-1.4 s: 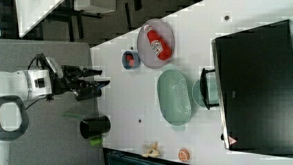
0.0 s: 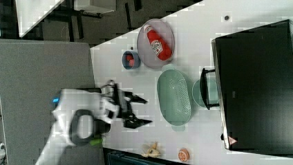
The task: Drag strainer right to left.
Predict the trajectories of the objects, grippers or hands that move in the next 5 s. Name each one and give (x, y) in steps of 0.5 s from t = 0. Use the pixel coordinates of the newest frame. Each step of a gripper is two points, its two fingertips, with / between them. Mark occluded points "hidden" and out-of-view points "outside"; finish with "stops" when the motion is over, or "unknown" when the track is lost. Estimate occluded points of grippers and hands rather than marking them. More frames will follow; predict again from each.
green oval strainer: (174, 98) (174, 98) (174, 97) (171, 97) (168, 97) (155, 100) (144, 102) (137, 101) (132, 101) (126, 101) (122, 102)
black two-finger gripper: (147, 102)/(152, 121) (162, 92)/(166, 111) (173, 85)/(176, 104) (171, 86)/(173, 105) (168, 88)/(170, 105) (155, 93)/(156, 109) (144, 94)/(145, 110) (137, 92)/(138, 108) (131, 92)/(133, 108) (126, 94)/(127, 108) (122, 95)/(124, 110)

